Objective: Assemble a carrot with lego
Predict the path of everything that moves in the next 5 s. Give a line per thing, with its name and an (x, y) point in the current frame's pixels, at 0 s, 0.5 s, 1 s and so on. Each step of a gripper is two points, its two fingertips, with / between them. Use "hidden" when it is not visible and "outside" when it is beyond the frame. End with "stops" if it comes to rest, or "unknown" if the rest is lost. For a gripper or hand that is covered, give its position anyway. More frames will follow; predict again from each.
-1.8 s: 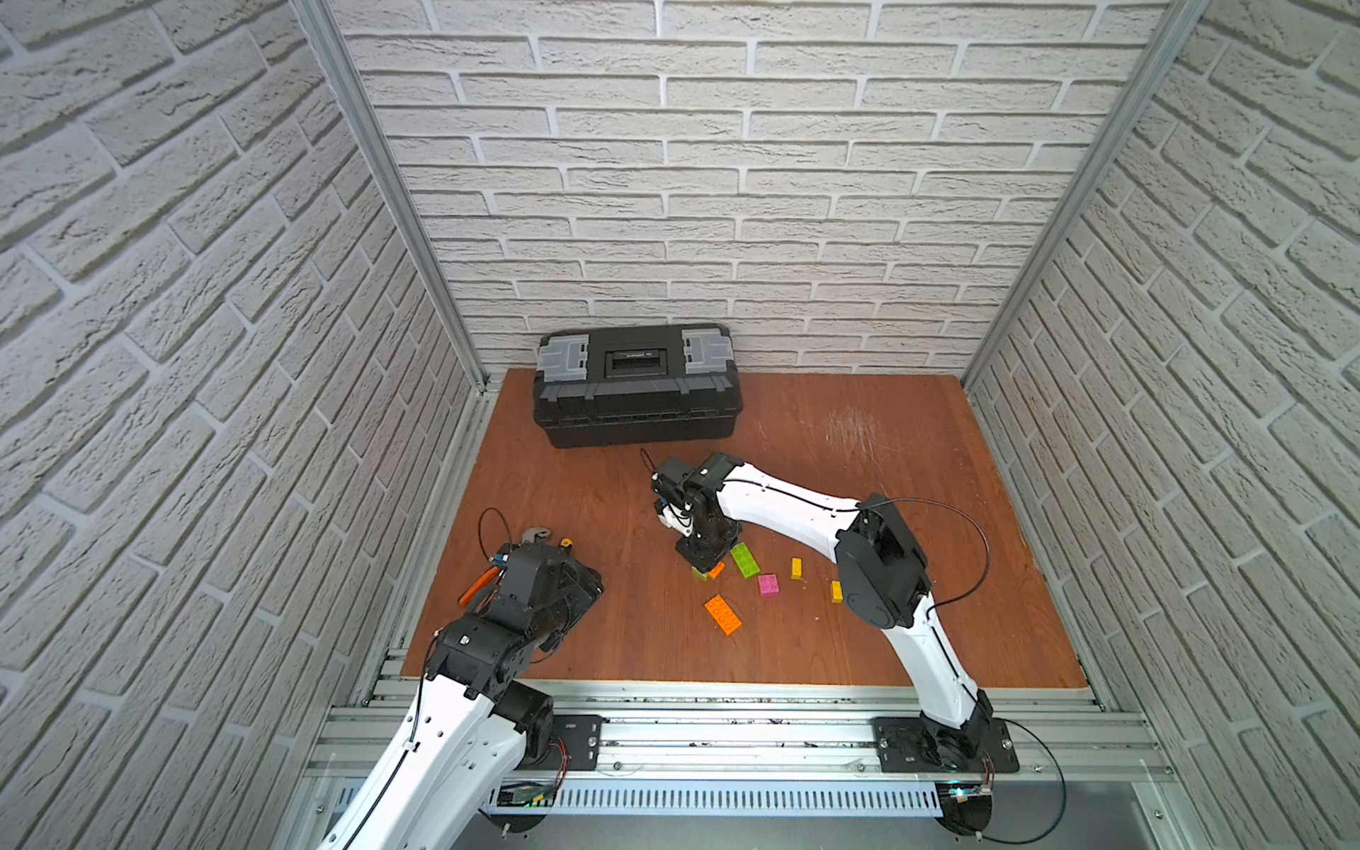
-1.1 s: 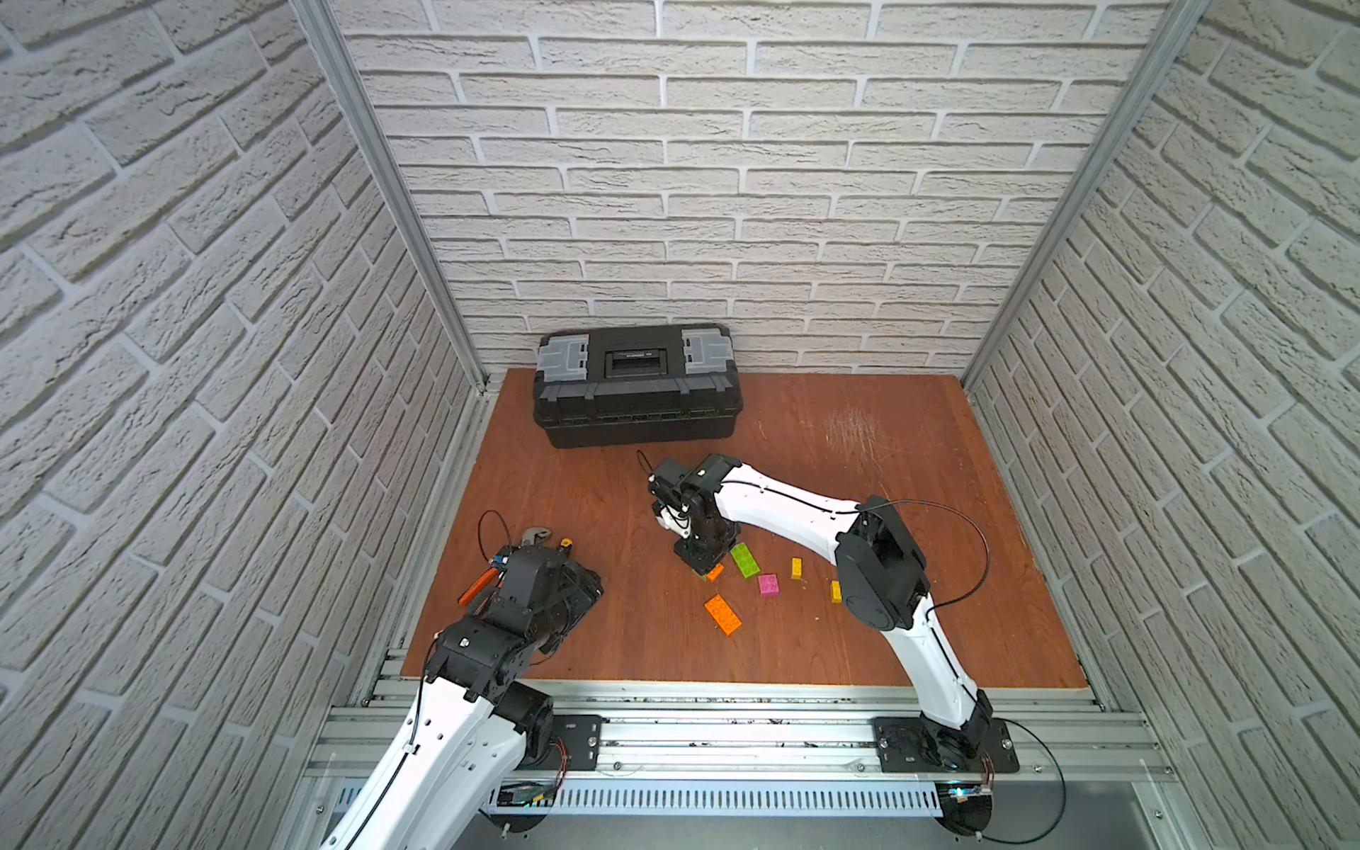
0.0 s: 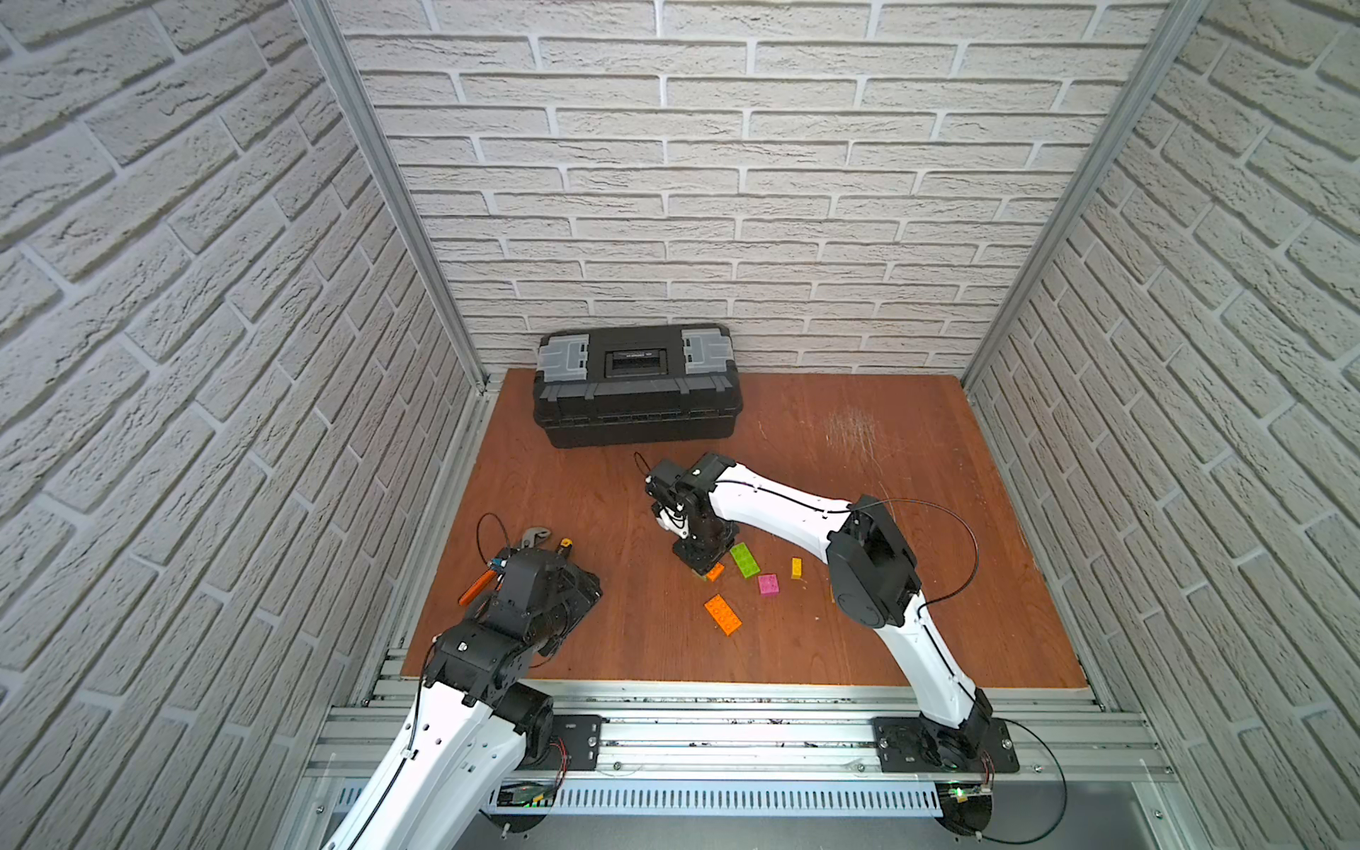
orange lego brick: (722, 614) (722, 614) (722, 614) (722, 614) (722, 614) (722, 614) (722, 614) (722, 614) (714, 591) (708, 538) (711, 546)
robot's right gripper: (701, 570)/(712, 560) (700, 571)/(710, 560) (693, 578)/(711, 561) (693, 565)/(724, 539) (721, 585)/(752, 563) (704, 625)/(734, 603) (708, 623)/(732, 605) (713, 619)/(726, 609) (710, 600)/(723, 590) (694, 531)/(706, 520) (703, 553)/(713, 542)

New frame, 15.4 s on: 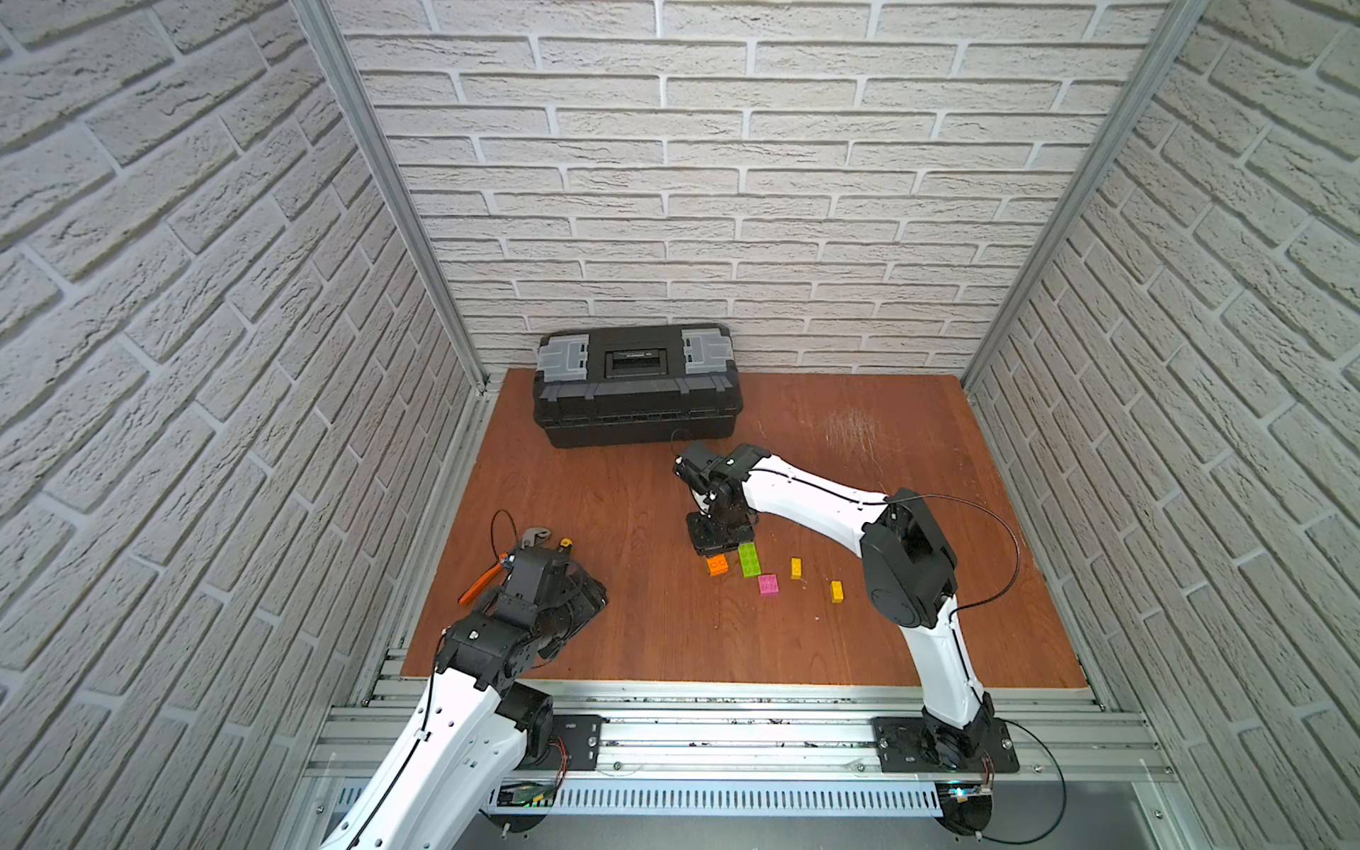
robot's right gripper: (708, 554)/(712, 553) (710, 542)/(714, 542) (714, 551)/(718, 550) (713, 548)/(720, 547) (729, 508)/(757, 504) (768, 578)/(800, 572) (751, 584)/(779, 580) stops

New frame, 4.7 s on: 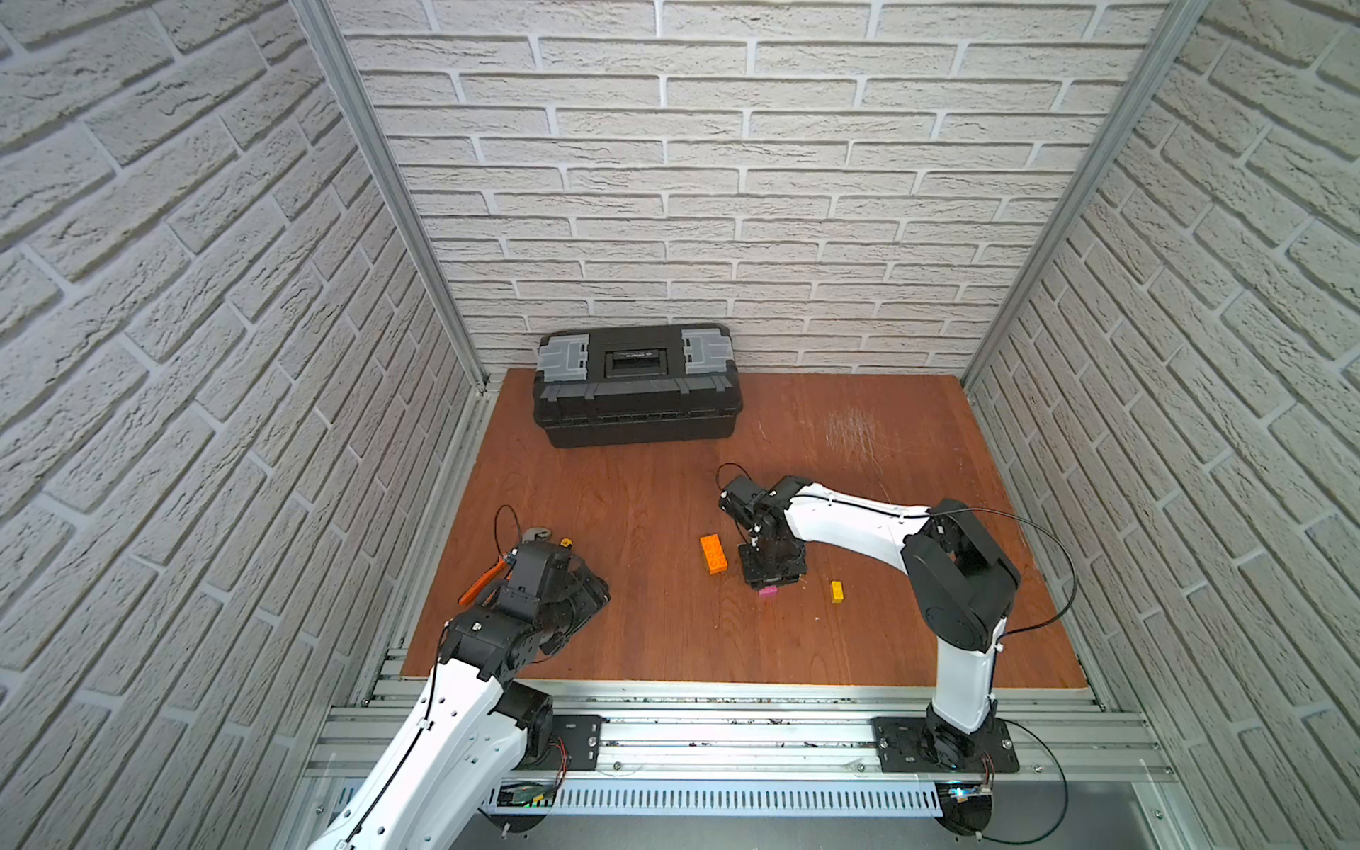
pink lego brick: (765, 586) (755, 573) (733, 545) (722, 537) (717, 544) stops
robot's right gripper: (757, 587)/(775, 584) (760, 585)/(775, 582) (724, 526)/(740, 523) (711, 547)/(726, 542) (705, 548)/(720, 544) stops

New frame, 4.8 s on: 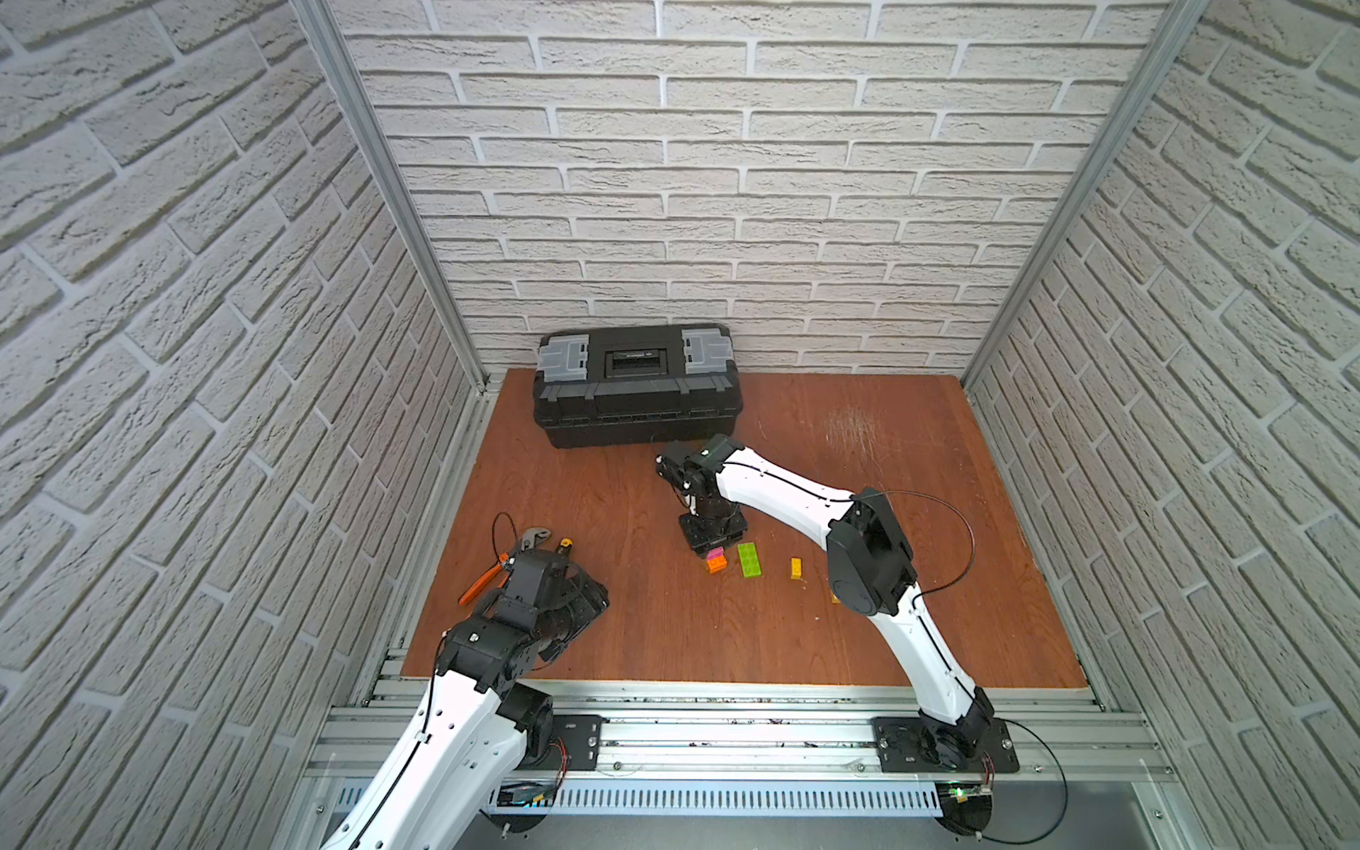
lime green lego brick: (748, 559) (748, 559) (748, 559) (748, 559) (748, 559) (750, 559) (740, 523) (720, 523) (716, 531) (716, 538) (714, 543)
robot's right gripper: (704, 553)/(724, 546) (702, 543)/(732, 533) (742, 525)/(773, 520) (735, 550)/(767, 545) (734, 562)/(760, 558) (741, 560)/(755, 558) (736, 528)/(750, 525) (709, 513)/(723, 508) (708, 532)/(722, 526) (706, 541)/(720, 536) (706, 544)/(719, 539)

